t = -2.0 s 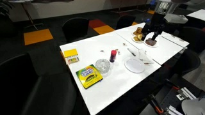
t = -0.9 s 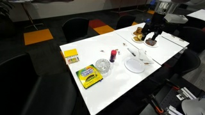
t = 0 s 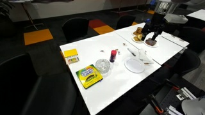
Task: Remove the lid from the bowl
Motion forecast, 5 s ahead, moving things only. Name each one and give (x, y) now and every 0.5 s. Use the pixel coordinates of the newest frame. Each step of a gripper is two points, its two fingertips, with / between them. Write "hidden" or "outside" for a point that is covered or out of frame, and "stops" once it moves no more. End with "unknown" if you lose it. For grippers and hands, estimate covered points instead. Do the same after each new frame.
gripper: (152, 39)/(143, 40) (148, 40)/(140, 41) (134, 42)/(127, 46) (126, 44)/(119, 49) (126, 44)/(119, 50) (120, 49)/(114, 55) (114, 54)/(109, 60) (110, 54)/(105, 61) (105, 56)/(101, 62) (104, 58)/(100, 64) (105, 61)/(103, 63)

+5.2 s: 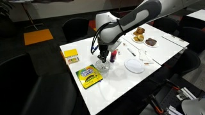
clear glass lid: (103, 65) (103, 64) (105, 58) (104, 54) (106, 51) (106, 51) (106, 52) stops
gripper: (105, 61)/(104, 62) (105, 61)/(104, 62) (106, 55)/(105, 55) (106, 50)/(105, 51) (108, 47)/(107, 48) (110, 48)/(109, 49) (109, 48)/(108, 49) (110, 47)/(108, 49) (111, 46)/(106, 49) (109, 43)/(103, 48) (105, 49)/(100, 54)

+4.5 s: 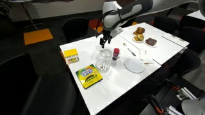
silver wrapped candy: (104, 67) (104, 67) (104, 67) (104, 67) (104, 67) (105, 67) (105, 68) (105, 68) (104, 65) (109, 66) (118, 72)
gripper: (109, 43)/(103, 48) (105, 50)/(100, 55) (107, 58)/(102, 63) (106, 59)/(102, 65) (106, 61)/(102, 67) (107, 61)/(103, 68) (107, 64)/(105, 68) (106, 66)/(105, 66) (104, 62)/(104, 62) (108, 64)/(108, 64) (120, 69)/(120, 69)

